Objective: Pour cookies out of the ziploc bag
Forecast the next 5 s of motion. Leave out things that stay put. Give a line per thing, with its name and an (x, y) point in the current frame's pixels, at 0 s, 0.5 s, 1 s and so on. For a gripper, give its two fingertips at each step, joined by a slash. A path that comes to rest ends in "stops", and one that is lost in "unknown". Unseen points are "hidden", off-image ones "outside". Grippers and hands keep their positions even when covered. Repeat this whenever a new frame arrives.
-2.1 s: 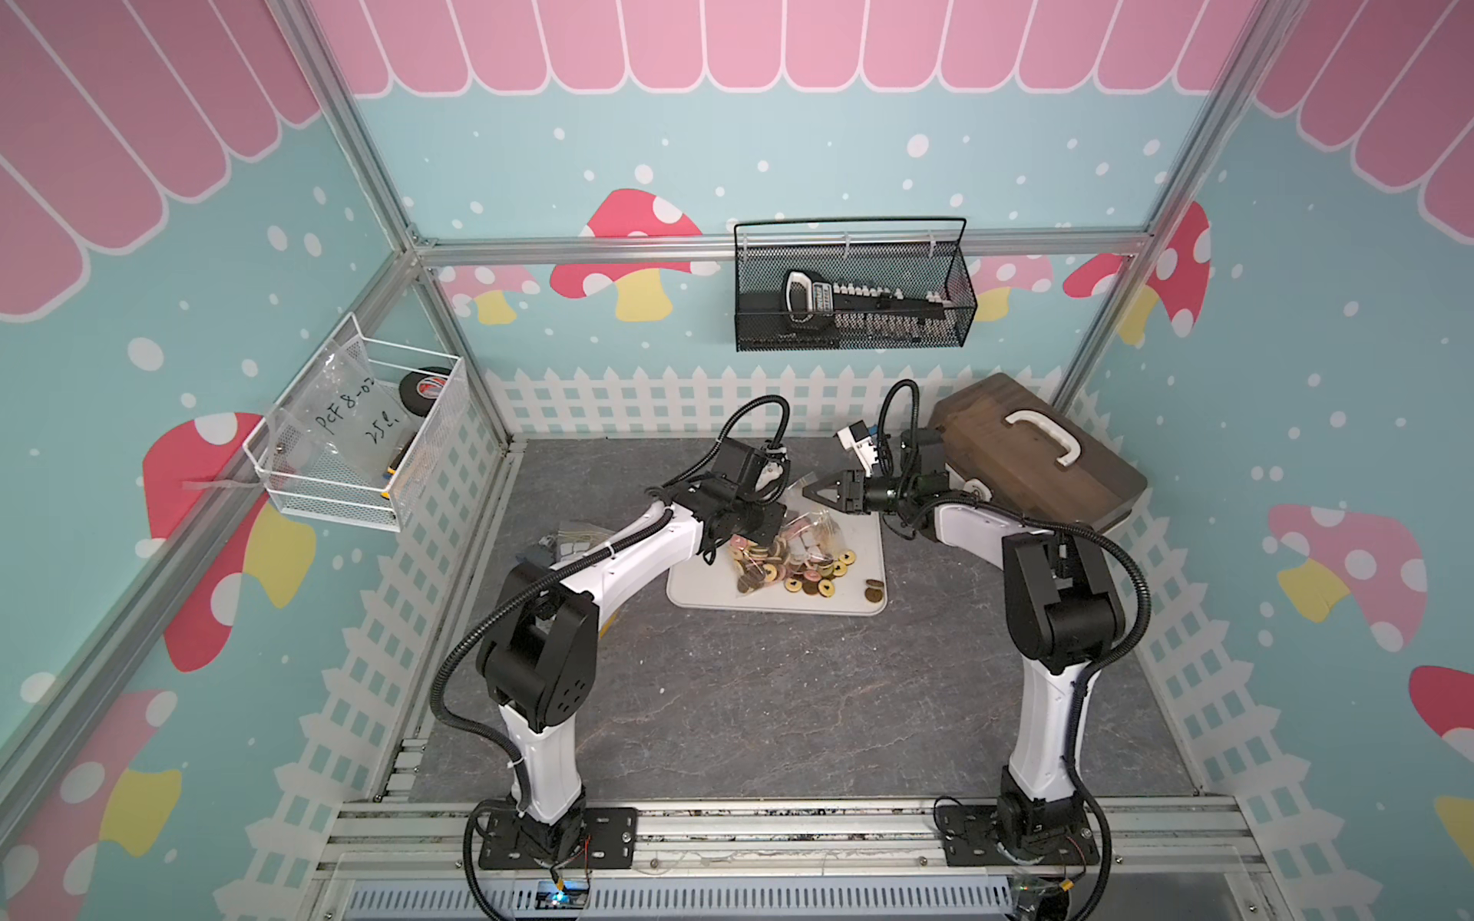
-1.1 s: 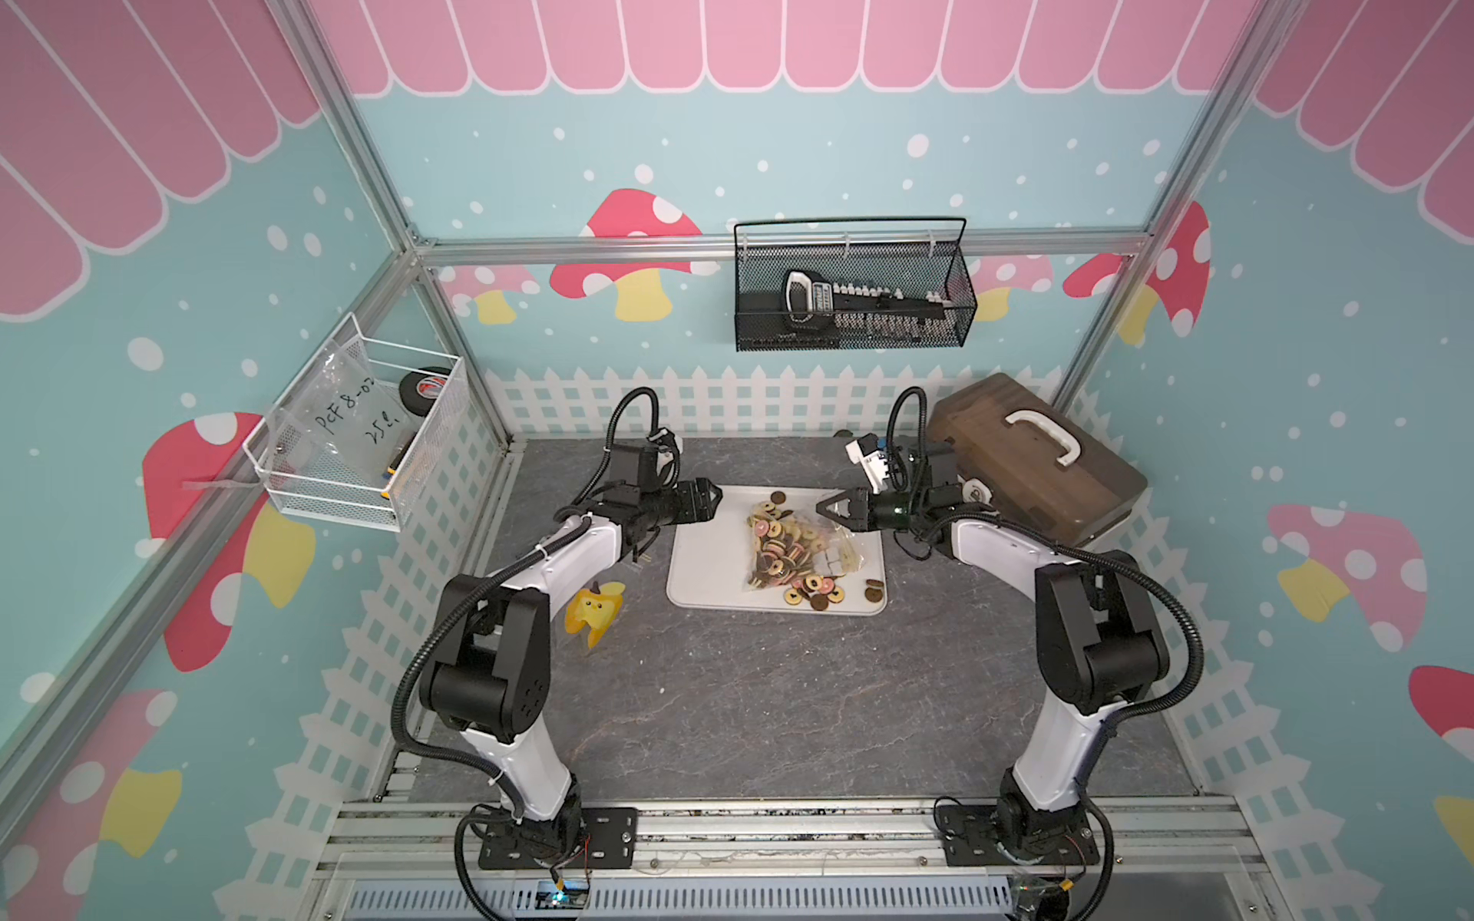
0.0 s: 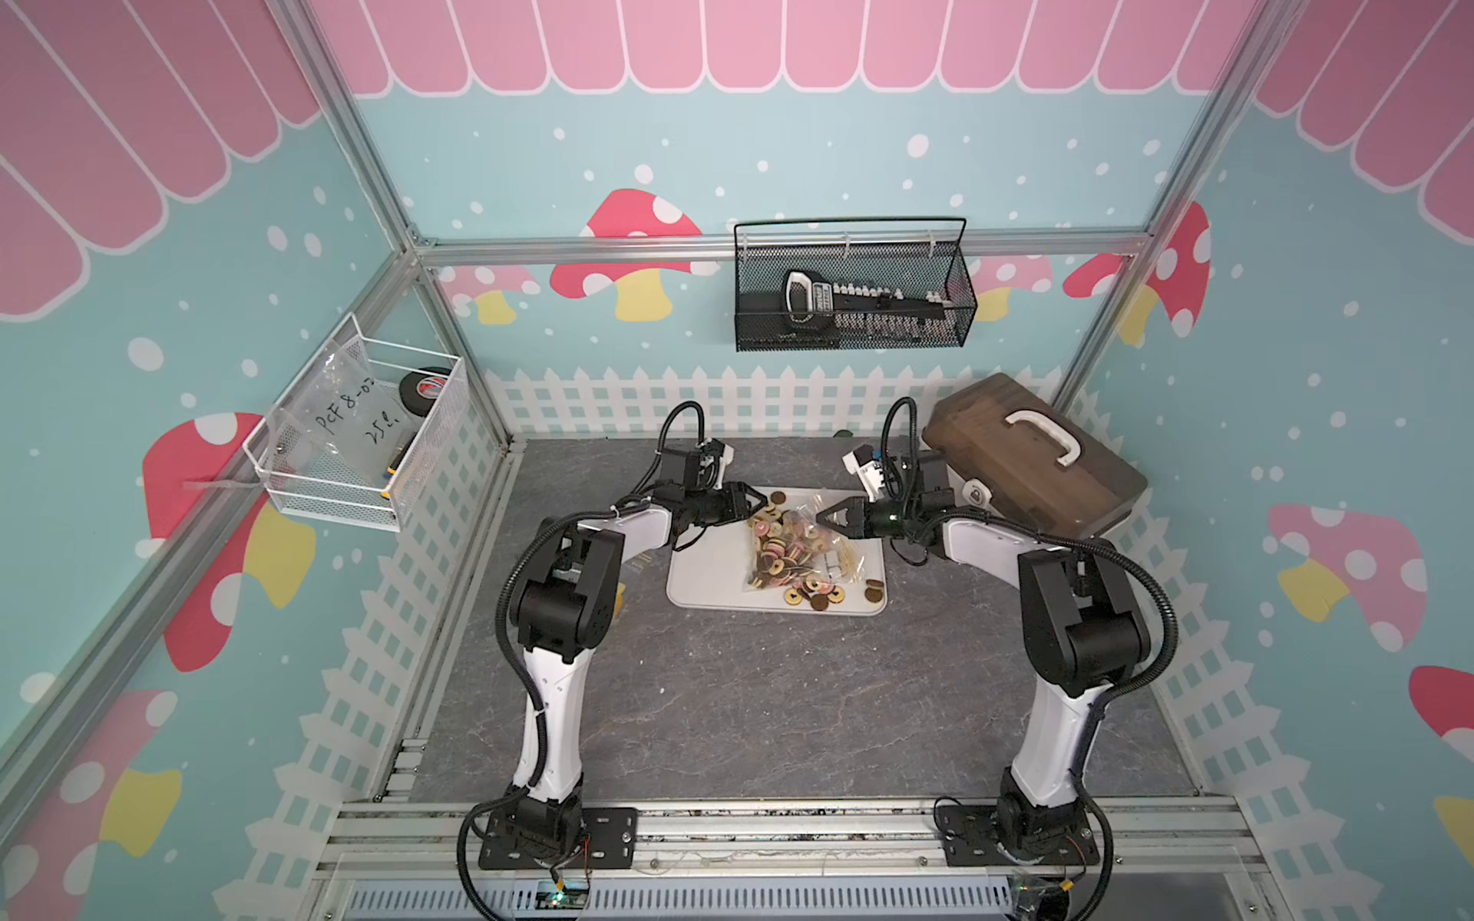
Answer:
clear ziploc bag: (797, 546) (797, 546) (778, 541) (780, 539) (779, 540) (776, 541) (768, 530) (762, 534) stops
robot's left gripper: (752, 504)/(767, 500) (761, 511)/(761, 511) (740, 496)/(740, 496) (749, 487)/(749, 487) (772, 492)/(772, 492) (745, 497)/(745, 497) (737, 484)/(737, 484) (740, 487)/(740, 487) stops

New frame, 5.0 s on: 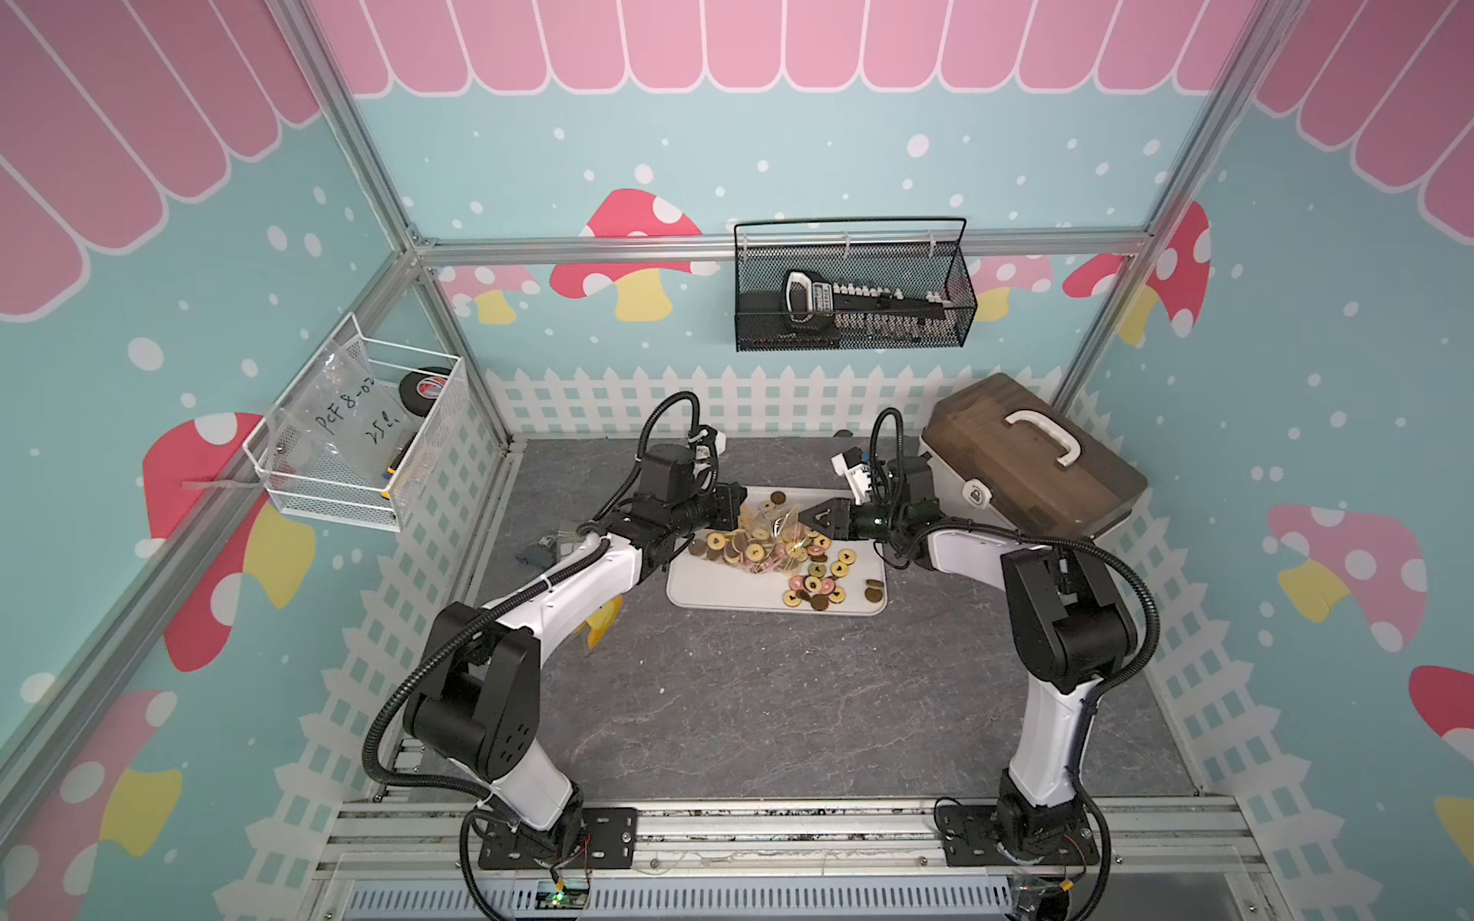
clear ziploc bag: (760, 539) (781, 541) (762, 541) (751, 537) (748, 536) (788, 534) (763, 559) (765, 597) (765, 633) (760, 675) (748, 709)
robot's left gripper: (746, 492)/(746, 492) (767, 489)/(767, 489) (768, 471)/(768, 471) (774, 476)/(774, 476) (775, 473)/(775, 473) (777, 459)/(777, 459) (775, 481)/(775, 481) (780, 522)/(780, 522) (769, 559)/(769, 559) (776, 601)/(776, 601) (755, 619)/(755, 619)
robot's right gripper: (800, 516)/(807, 516) (826, 506)/(835, 507) (836, 501)/(846, 503) (840, 500)/(850, 502) (842, 501)/(851, 502) (842, 500)/(852, 502) (842, 501)/(852, 503) (843, 500)/(852, 502) (839, 500)/(856, 504) stops

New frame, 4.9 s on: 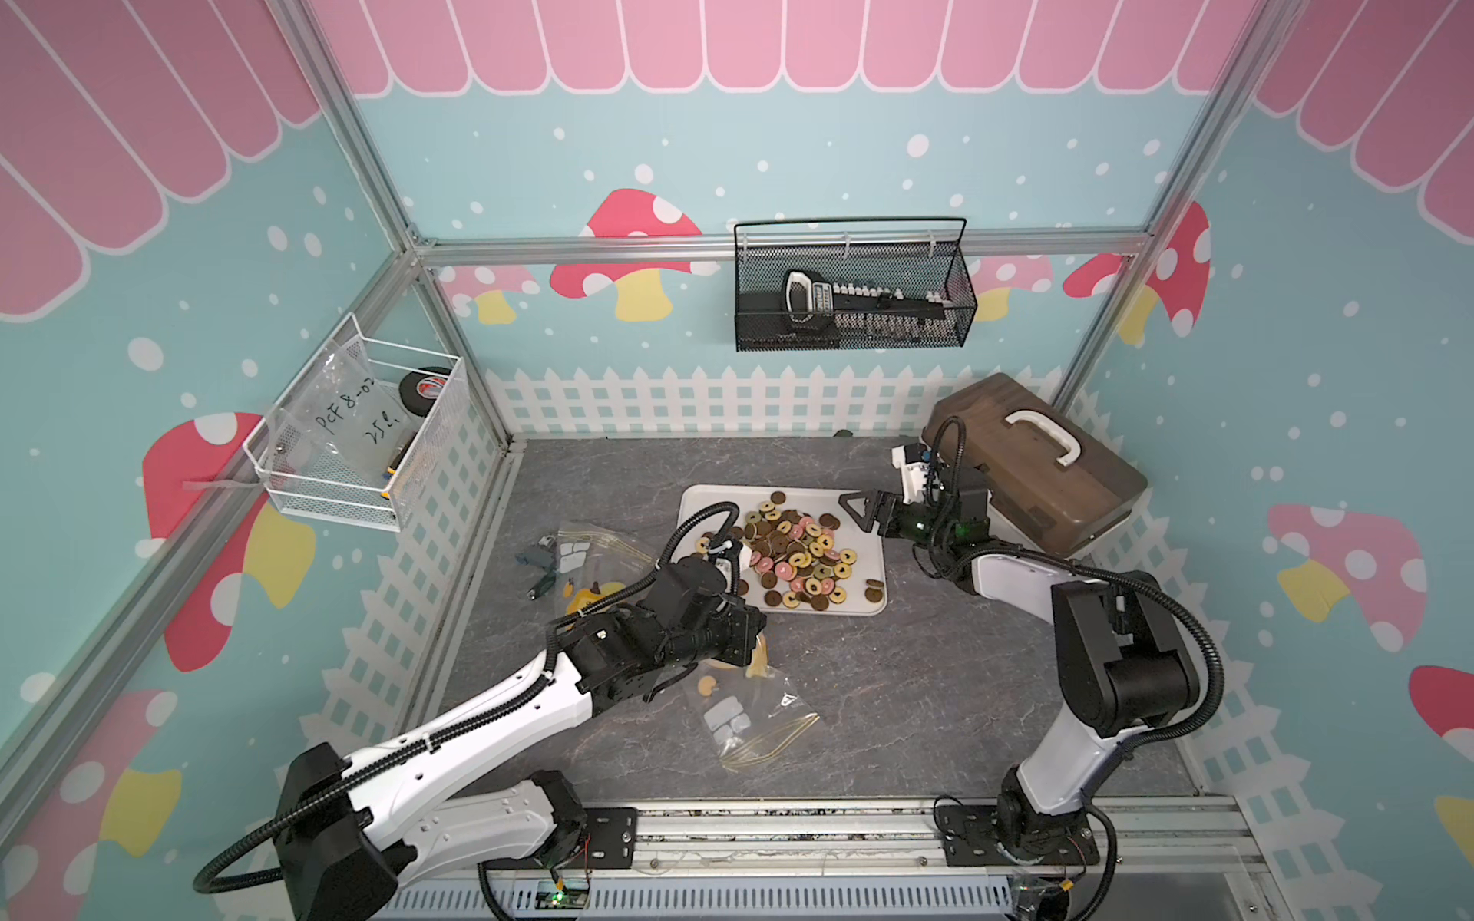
clear ziploc bag: (755, 709) (734, 691) (725, 687) (722, 688) (721, 686) (722, 687) (729, 688) (735, 686) (740, 681) stops
robot's left gripper: (763, 620)/(763, 620) (722, 605)/(722, 605) (709, 599)/(709, 599) (704, 604)/(704, 604) (704, 603)/(704, 603) (696, 604)/(705, 602) (691, 606)/(707, 602) (656, 598)/(693, 594) (648, 599)/(687, 594) (634, 602)/(676, 595) (576, 585)/(629, 573)
robot's right gripper: (841, 498)/(864, 501) (841, 498)/(864, 501) (829, 526)/(849, 526) (828, 651)/(852, 639) (799, 687)/(818, 679) (777, 668)/(784, 665) (780, 643)/(782, 642) (791, 649)/(792, 649) (795, 625)/(803, 621) (825, 600)/(861, 585) (890, 579)/(940, 571)

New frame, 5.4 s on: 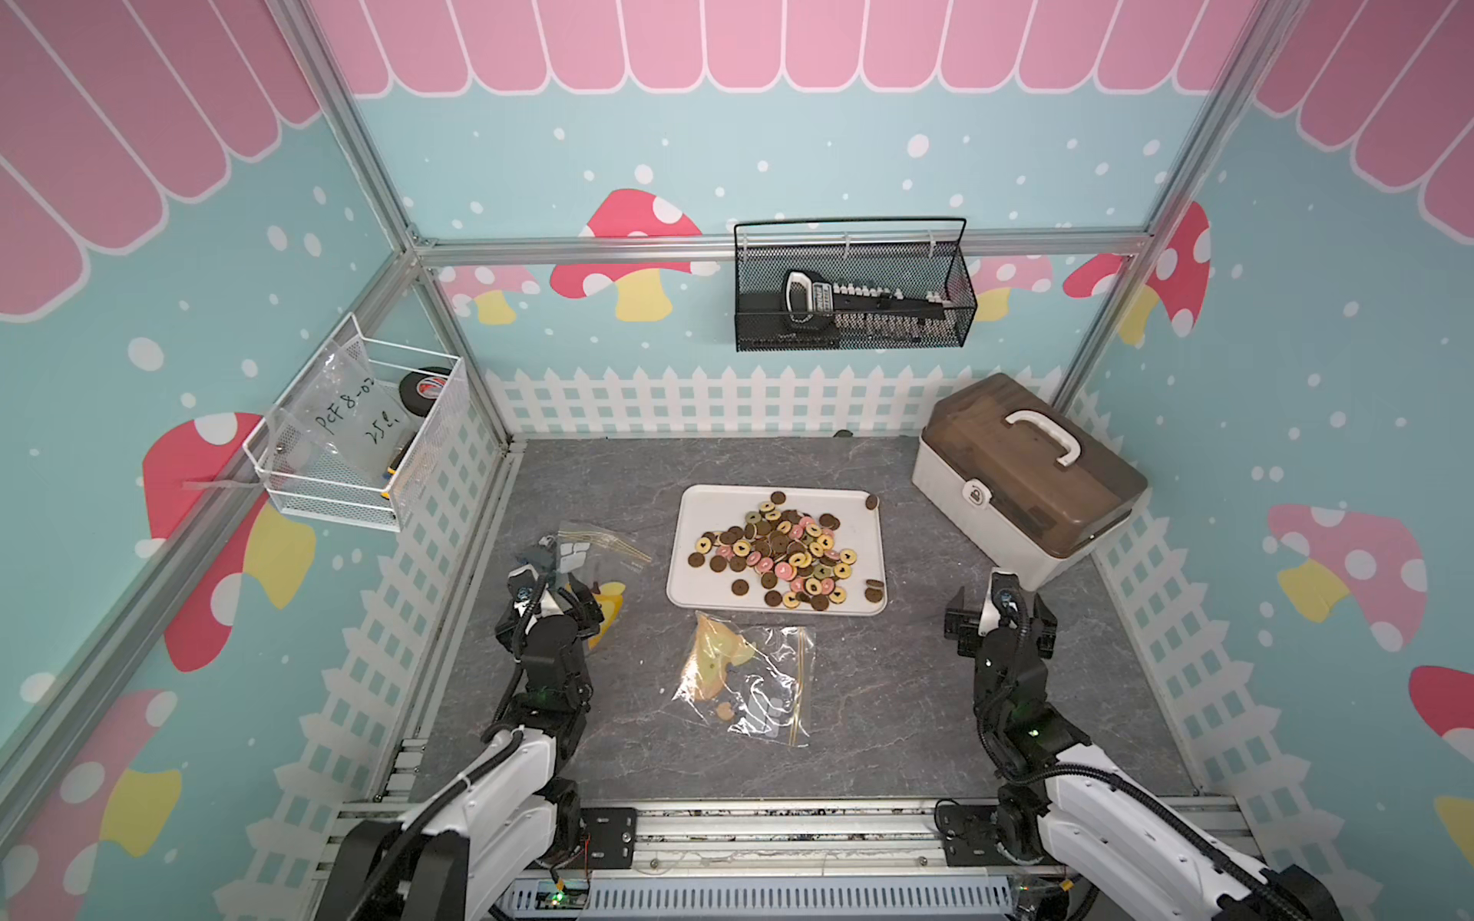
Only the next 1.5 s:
robot's left gripper: (517, 600)/(571, 577) (506, 585)/(557, 559) (566, 553)/(620, 547) (564, 544)/(618, 537)
robot's right gripper: (963, 590)/(1031, 598) (970, 566)/(1032, 573) (962, 566)/(1022, 571) (960, 556)/(1020, 561)

